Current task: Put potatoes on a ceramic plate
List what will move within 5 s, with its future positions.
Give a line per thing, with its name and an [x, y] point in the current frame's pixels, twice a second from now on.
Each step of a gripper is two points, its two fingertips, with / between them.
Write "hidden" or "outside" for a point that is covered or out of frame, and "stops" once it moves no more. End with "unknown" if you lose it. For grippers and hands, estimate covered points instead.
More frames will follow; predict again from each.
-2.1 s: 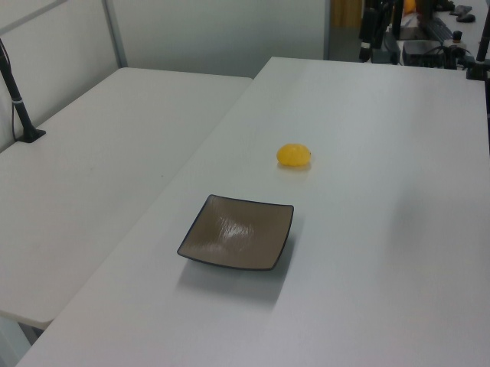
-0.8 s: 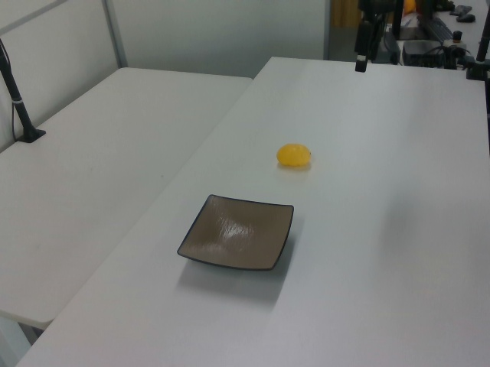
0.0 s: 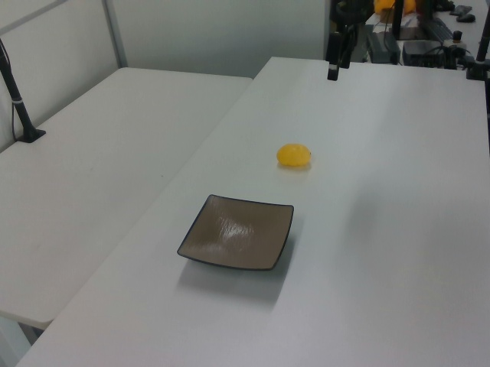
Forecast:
yellow potato: [294, 155] [294, 155] [294, 155] [294, 155] [294, 155] [294, 155] [294, 155] [295, 153] [293, 147] [304, 112] [323, 78]
gripper: [344, 69]/[332, 80] [326, 77]/[313, 87] [313, 88]/[300, 99] [304, 104]/[292, 118] [304, 122]/[293, 139] [301, 137]/[290, 154] [302, 144]/[293, 162] [300, 152]/[294, 164] [298, 147]/[292, 159] [310, 111]/[303, 123] [330, 78]/[322, 89]

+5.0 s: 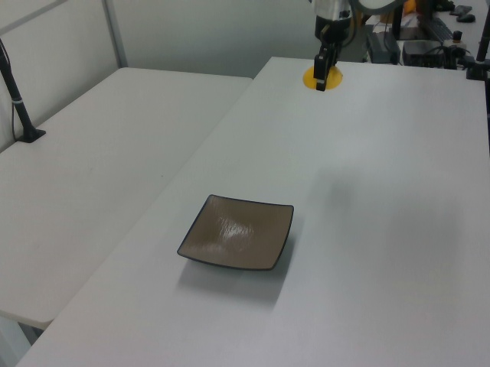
yellow potato: [322, 78] [332, 79] [330, 96] [297, 139] [258, 167] [243, 197] [238, 216] [239, 227] [237, 231] stops
gripper: [328, 79]/[321, 90] [341, 77]/[335, 87] [335, 97]/[330, 108] [302, 139]/[295, 151] [265, 167]/[255, 178] [245, 197]/[236, 209] [242, 220]/[234, 232] [244, 219]/[234, 235] [241, 203]/[228, 221] [269, 147]/[254, 163] [336, 81]/[319, 96]

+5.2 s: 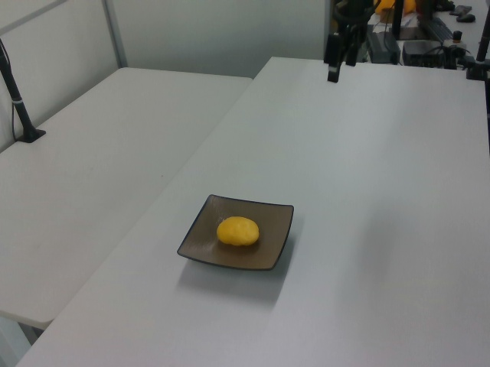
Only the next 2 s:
gripper: [350, 66]/[334, 81] [375, 53]/[359, 65] [375, 55]/[363, 67] [370, 56]/[363, 69] [369, 61]/[362, 74]

